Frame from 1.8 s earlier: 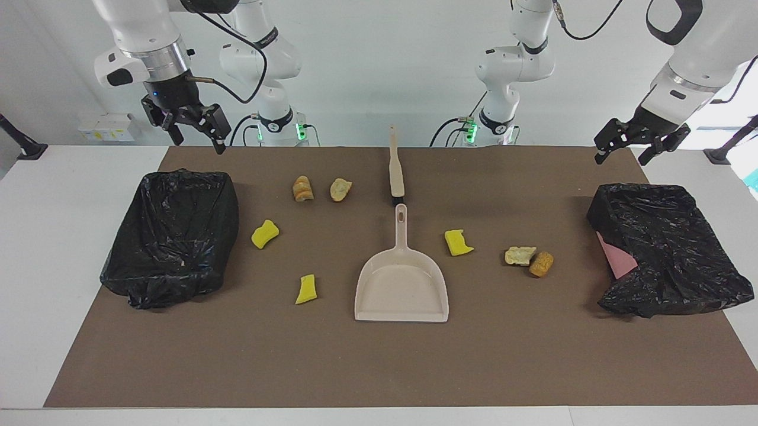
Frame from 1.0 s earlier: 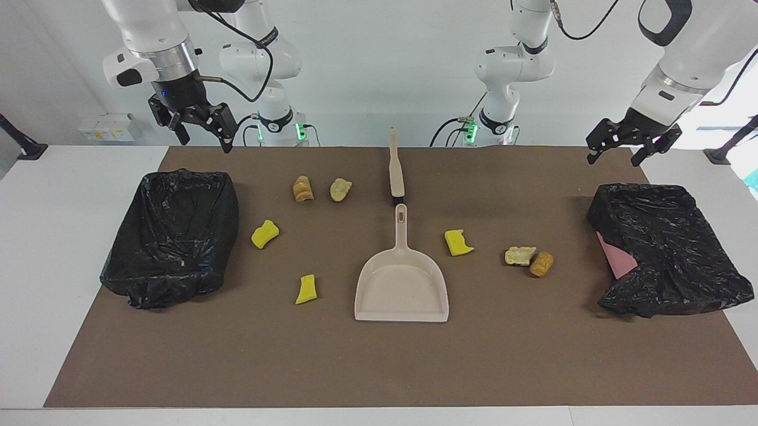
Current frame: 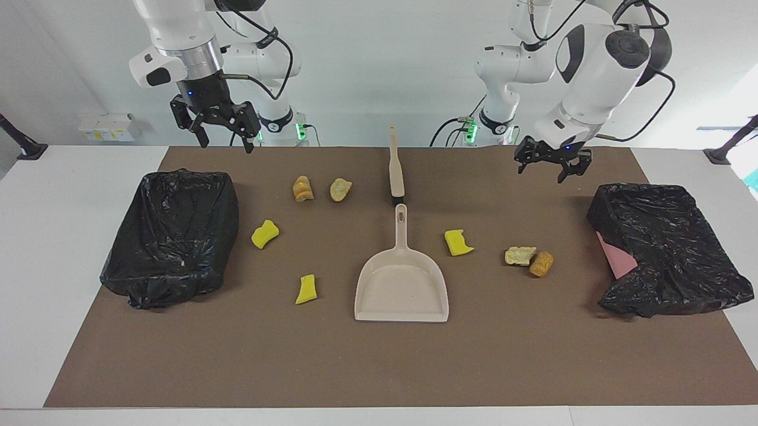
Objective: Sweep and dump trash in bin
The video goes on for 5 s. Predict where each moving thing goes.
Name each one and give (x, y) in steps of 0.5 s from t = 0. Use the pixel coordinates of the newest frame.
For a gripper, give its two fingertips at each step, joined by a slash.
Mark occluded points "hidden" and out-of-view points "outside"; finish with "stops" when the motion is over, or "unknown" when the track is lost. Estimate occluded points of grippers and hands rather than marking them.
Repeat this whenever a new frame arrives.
beige dustpan: (402, 276) (402, 276) (402, 276) (402, 276) (402, 276) (405, 277) (402, 279) (396, 275) (386, 265) (373, 256) (373, 254)
beige hand brush: (396, 168) (396, 168) (396, 168) hidden hidden hidden (444, 171) (489, 178) (540, 198) (579, 229) (550, 246)
robot's left gripper: (496, 168)/(530, 177) (439, 159)/(470, 167) (393, 148)/(420, 155) (380, 150)/(405, 156) (385, 153)/(398, 156) (393, 152)/(401, 153) (427, 155)/(434, 154) (483, 162)/(490, 159) (545, 181)/(553, 178) (570, 219)/(578, 217) (539, 225)/(548, 224)
robot's right gripper: (225, 157)/(265, 162) (299, 210)/(337, 215) (356, 236)/(392, 239) (385, 239)/(419, 240) (394, 238)/(412, 239) (399, 233)/(409, 234) (384, 242)/(395, 240) (356, 237)/(365, 231) (342, 240)/(347, 231) (332, 243)/(336, 233) (333, 243)/(336, 233)

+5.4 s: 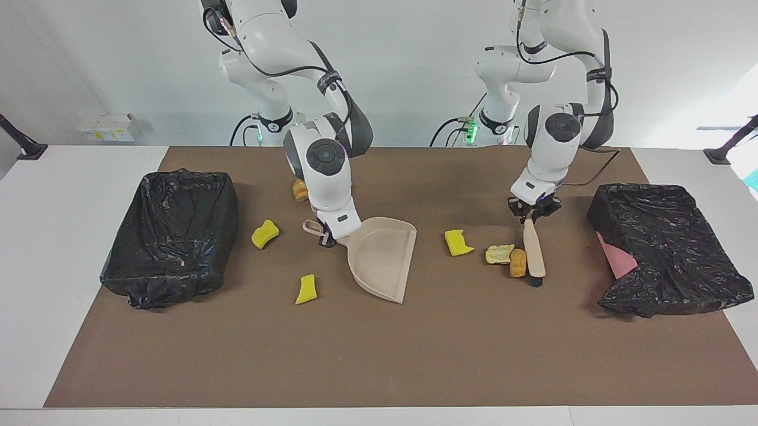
beige dustpan: (373, 254) (373, 254) (371, 243) (371, 240) (371, 240) (371, 240) (371, 240) (359, 245) (312, 243) (248, 225) (184, 201)
beige hand brush: (533, 244) (500, 237) (486, 232) (456, 223) (442, 218) (424, 207) (476, 205) (524, 203) (561, 197) (555, 198) (533, 205)
yellow sponge piece: (457, 243) (441, 237) (429, 234) (406, 224) (398, 222) (378, 220) (378, 220) (367, 224) (326, 222) (266, 204) (206, 181)
pale ragged food scrap: (500, 253) (467, 247) (455, 245) (425, 239) (410, 238) (373, 239) (372, 239) (362, 243) (318, 241) (256, 223) (194, 200)
orange-brown bread roll: (518, 263) (485, 256) (473, 252) (443, 245) (429, 243) (394, 243) (393, 243) (383, 248) (340, 247) (279, 229) (217, 204)
robot's left gripper: (515, 220)/(523, 220) (485, 214)/(493, 214) (476, 211)/(484, 211) (446, 202)/(454, 203) (400, 189)/(407, 189) (407, 187)/(414, 186) (460, 186)/(468, 185) (503, 187)/(510, 184) (548, 179)/(555, 175) (546, 179)/(555, 176) (528, 181)/(536, 182)
robot's right gripper: (333, 243)/(336, 233) (333, 242)/(336, 232) (331, 242)/(332, 232) (330, 241)/(330, 232) (330, 241)/(330, 232) (330, 241)/(330, 232) (329, 241)/(330, 232) (326, 242)/(327, 233) (275, 241)/(278, 231) (200, 220)/(205, 209) (135, 201)/(139, 191)

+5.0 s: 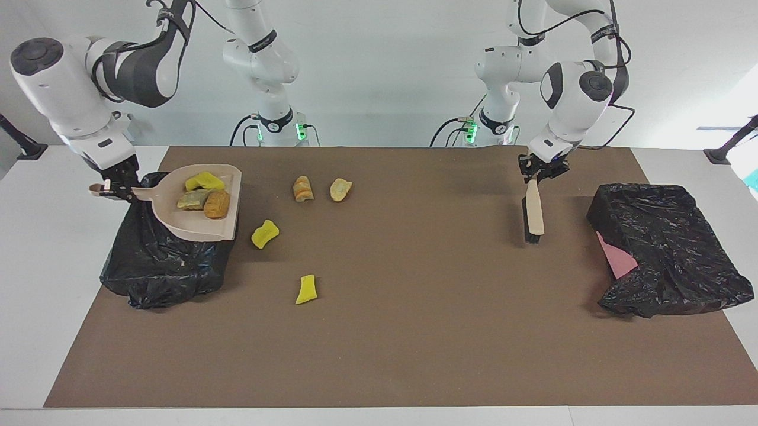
beige dustpan: (184, 201) (150, 197) (142, 195) (144, 196) (142, 193) (137, 190) (131, 186) (125, 185) (179, 205) (278, 228) (337, 239)
beige hand brush: (533, 205) (512, 201) (460, 192) (427, 177) (424, 178) stops
yellow sponge piece: (205, 181) (170, 179) (161, 176) (167, 177) (181, 176) (192, 178) (196, 181) stops
pale ragged food scrap: (193, 200) (160, 196) (154, 193) (162, 195) (176, 193) (187, 194) (191, 197) (187, 204) stops
orange-brown bread roll: (217, 204) (184, 202) (178, 200) (182, 205) (195, 207) (201, 212) stops
robot's left gripper: (527, 181)/(536, 182) (507, 180)/(515, 181) (452, 171)/(460, 171) (416, 158)/(424, 158) (408, 163)/(427, 162) (427, 176)/(455, 174) (477, 199)/(510, 201) (536, 208)/(573, 214) (592, 215)/(629, 217) (601, 195)/(637, 193) (596, 155)/(635, 154)
robot's right gripper: (134, 201)/(138, 191) (97, 197)/(98, 187) (89, 194)/(90, 184) (92, 190)/(94, 179) (100, 177)/(103, 166) (94, 173)/(97, 162) (70, 159)/(75, 149) (78, 165)/(84, 154) (154, 174)/(164, 166) (247, 178)/(259, 174) (331, 195)/(343, 193)

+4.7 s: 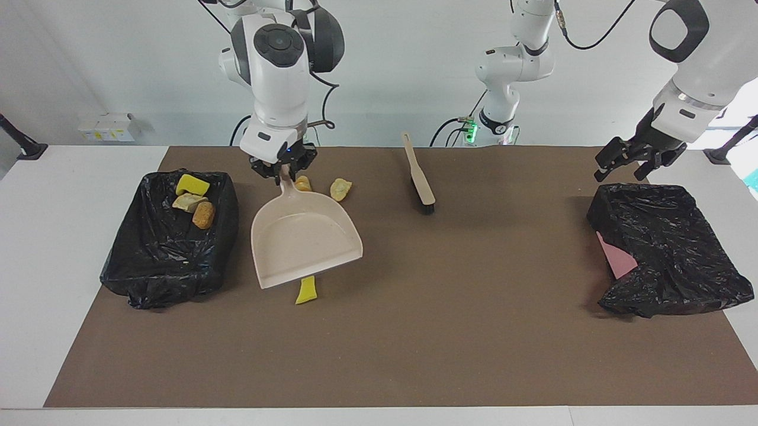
beige dustpan: (303, 231) (362, 246) (391, 253) (414, 259) (427, 261) (436, 262) stops
robot's left gripper: (600, 177)/(637, 175) (593, 152)/(632, 152) (589, 152)/(632, 153) (585, 154)/(628, 155) (584, 155)/(626, 155) (583, 155)/(625, 155) (582, 155)/(624, 156) (577, 164)/(619, 165) (539, 198)/(580, 202) (475, 227)/(512, 230) (429, 228)/(462, 228)
robot's right gripper: (279, 182)/(291, 179) (354, 200)/(366, 199) (390, 212)/(402, 211) (412, 222)/(423, 221) (418, 220)/(429, 219) (423, 221)/(434, 220) (418, 226)/(430, 224) (411, 221)/(442, 218) (387, 179)/(420, 175) (375, 151)/(405, 147) (383, 142)/(412, 136)

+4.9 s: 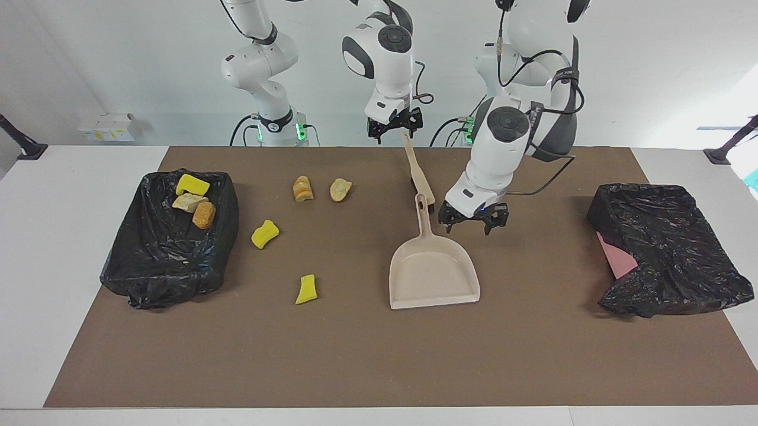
beige dustpan: (432, 265) (432, 265) (436, 265) (452, 273) (481, 278) (506, 264) (497, 237) (465, 212) (445, 198) (429, 197) (422, 196)
beige hand brush: (419, 178) (419, 178) (419, 178) (419, 178) (419, 176) (377, 170) (321, 165) (296, 165) (282, 166) (290, 169) (331, 193)
small ridged croissant: (303, 188) (303, 188) (303, 188) (303, 188) (303, 188) (303, 188) (303, 188) (303, 188) (303, 188) (303, 188) (339, 209)
robot's left gripper: (434, 229)/(468, 229) (409, 223)/(440, 221) (420, 224)/(430, 223) (439, 228)/(449, 228) (496, 228)/(507, 231) (545, 219)/(555, 226) (533, 206)/(540, 214) (495, 188)/(498, 196) (473, 180)/(475, 188) (460, 178)/(462, 186) (457, 178)/(460, 185)
robot's right gripper: (383, 141)/(411, 136) (393, 148)/(420, 142) (397, 153)/(423, 146) (400, 153)/(417, 148) (408, 151)/(415, 150) (369, 135)/(377, 135) (305, 137)/(314, 138) (293, 133)/(300, 135) (292, 132)/(300, 134) (310, 144)/(317, 145) (339, 165)/(346, 166)

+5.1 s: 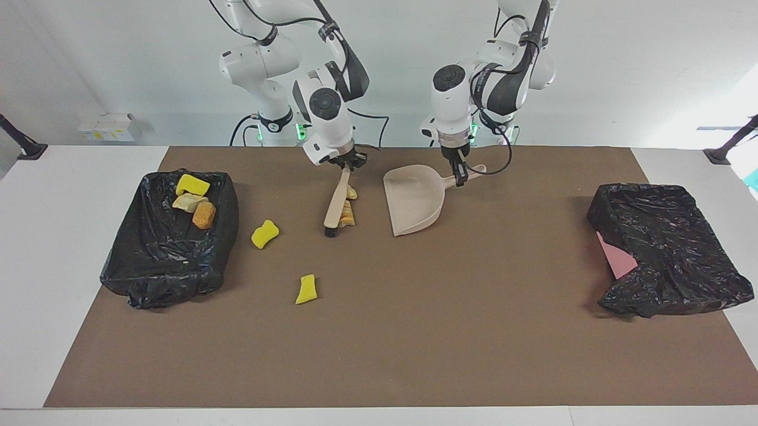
beige dustpan: (422, 196) (421, 196) (419, 196) (418, 196) (416, 194) (412, 189) (408, 186) (407, 186) (403, 188) (409, 195) (414, 198)
beige hand brush: (339, 198) (358, 194) (388, 186) (389, 174) (350, 161) (337, 160) (354, 169) (384, 169) (383, 171) (331, 199) (271, 216)
small ridged croissant: (346, 213) (353, 204) (361, 185) (362, 182) (362, 182) (362, 181) (367, 182) (399, 185) (406, 188) (412, 194) (418, 196)
pale oval food scrap: (347, 192) (362, 200) (388, 215) (388, 211) (384, 206) (378, 200) (375, 198) (397, 197) (400, 199) (409, 206) (417, 209)
robot's left gripper: (457, 178)/(459, 185) (455, 178)/(458, 185) (453, 177)/(456, 184) (452, 177)/(455, 184) (451, 177)/(453, 185) (446, 175)/(448, 182) (442, 172)/(443, 179) (442, 172)/(443, 179) (438, 178)/(439, 184) (446, 182)/(449, 189) (455, 183)/(458, 191)
robot's right gripper: (345, 168)/(353, 169) (375, 168)/(383, 169) (395, 148)/(403, 148) (368, 121)/(377, 120) (337, 125)/(344, 124) (331, 126)/(339, 126) (351, 141)/(359, 140) (384, 141)/(392, 141) (376, 141)/(384, 141) (325, 170)/(333, 171) (263, 178)/(272, 180)

